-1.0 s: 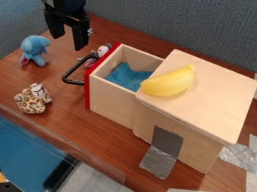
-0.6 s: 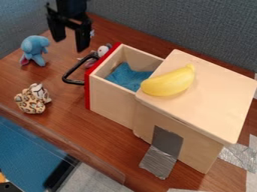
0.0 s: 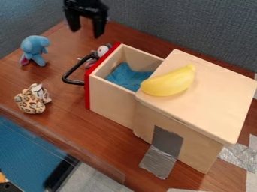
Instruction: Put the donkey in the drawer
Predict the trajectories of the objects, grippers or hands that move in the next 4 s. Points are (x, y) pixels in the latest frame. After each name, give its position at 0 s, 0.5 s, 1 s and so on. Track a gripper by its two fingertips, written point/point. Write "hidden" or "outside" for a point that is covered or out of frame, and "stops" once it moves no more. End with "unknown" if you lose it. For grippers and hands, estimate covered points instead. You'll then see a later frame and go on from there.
gray plush donkey: (100, 56) (100, 56) (100, 57) (99, 38) (105, 34) (123, 49) (140, 65) (136, 71) (133, 75)
black robot gripper: (75, 31)/(98, 37) (85, 43)/(109, 47) (92, 62)/(112, 65) (89, 42)/(106, 46) (93, 36)/(109, 41) (109, 52)/(125, 59) (124, 67)/(140, 76) (117, 65)/(137, 78) (112, 64)/(135, 79)

